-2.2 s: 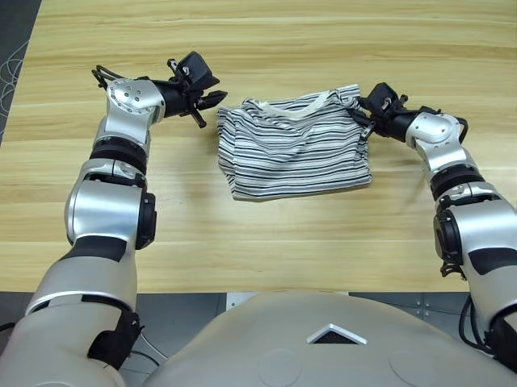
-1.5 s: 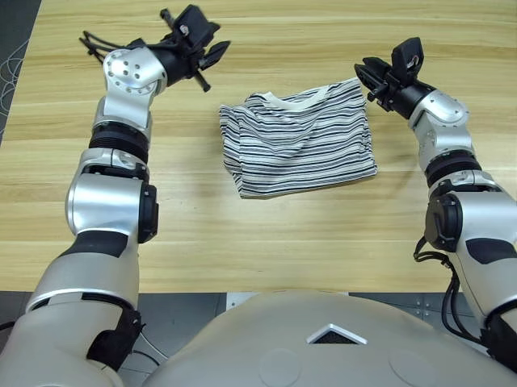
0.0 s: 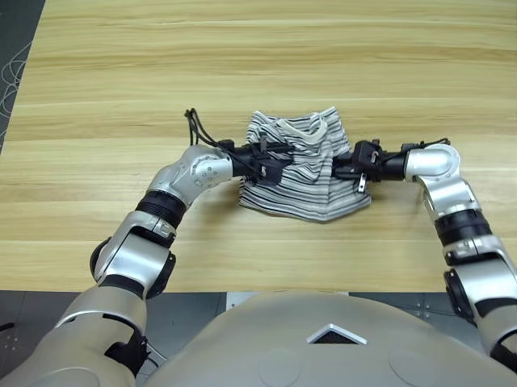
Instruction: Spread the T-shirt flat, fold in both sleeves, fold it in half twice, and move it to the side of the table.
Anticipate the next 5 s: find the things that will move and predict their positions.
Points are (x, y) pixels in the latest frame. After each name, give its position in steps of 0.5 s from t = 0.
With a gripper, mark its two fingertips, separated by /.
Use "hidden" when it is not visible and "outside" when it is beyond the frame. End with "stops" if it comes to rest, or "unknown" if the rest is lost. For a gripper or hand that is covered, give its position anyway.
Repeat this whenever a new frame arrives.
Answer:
black and white striped T-shirt: (303, 168) (318, 193) (311, 198) (309, 200) (304, 198) (294, 198) (288, 199) stops
left gripper: (295, 148)/(293, 160) (284, 145)/(279, 152) (289, 133)/(285, 143) (279, 148)/(275, 161) (257, 159)/(256, 174) (248, 143)/(248, 156) (255, 117)/(255, 132) (242, 120)/(243, 143) (223, 190)/(221, 219) (236, 224)/(230, 249) (250, 231)/(245, 256)
right gripper: (332, 160)/(330, 173) (349, 231)/(350, 243) (352, 141)/(352, 152) (349, 132)/(347, 143) (344, 175)/(342, 186) (338, 210)/(337, 221) (335, 215)/(335, 226) (358, 190)/(360, 210) (377, 197)/(384, 224) (362, 223)/(375, 243) (343, 227)/(355, 246)

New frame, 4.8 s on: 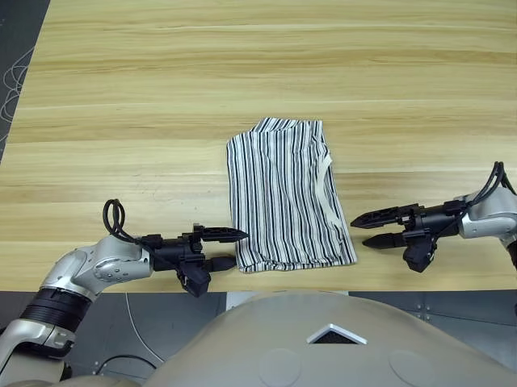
black and white striped T-shirt: (286, 197) (286, 197) (287, 198) (288, 201) (288, 198) (288, 182) (285, 196) (286, 181) (285, 165) (285, 156) (286, 151)
left gripper: (249, 235)/(245, 260) (252, 232)/(246, 257) (252, 236)/(246, 256) (250, 245)/(246, 256) (247, 245)/(244, 250) (244, 216)/(241, 222) (244, 223)/(241, 230) (241, 192)/(240, 200) (240, 146)/(240, 154) (237, 127)/(240, 137) (230, 118)/(235, 129)
right gripper: (350, 225)/(362, 244) (336, 225)/(347, 245) (329, 240)/(339, 253) (329, 254)/(337, 259) (328, 250)/(334, 254) (321, 223)/(327, 227) (326, 239)/(333, 245) (333, 194)/(336, 204) (332, 152)/(333, 162) (330, 126)/(330, 141) (334, 109)/(328, 124)

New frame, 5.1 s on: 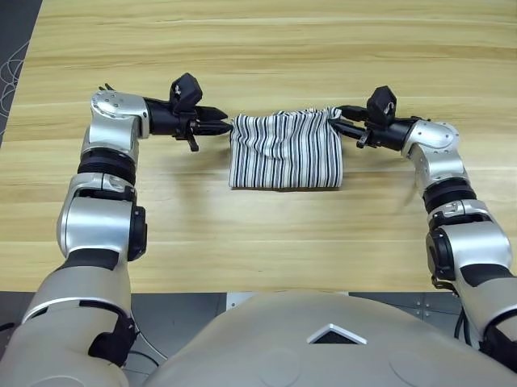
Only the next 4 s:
black and white striped T-shirt: (286, 150) (286, 150) (286, 150) (300, 145) (365, 134) (473, 121) stops
left gripper: (229, 116)/(233, 127) (222, 92)/(228, 104) (221, 76)/(227, 89) (226, 76)/(232, 90) (204, 69)/(213, 78) (150, 39)/(162, 36) (164, 25)/(173, 22) (162, 21)/(169, 17) (157, 19)/(163, 15)
right gripper: (335, 108)/(328, 121) (315, 105)/(310, 122) (289, 111)/(285, 130) (286, 122)/(283, 136) (370, 106)/(363, 119) (507, 76)/(493, 90) (348, 92)/(340, 105) (305, 102)/(299, 115) (292, 110)/(288, 122)

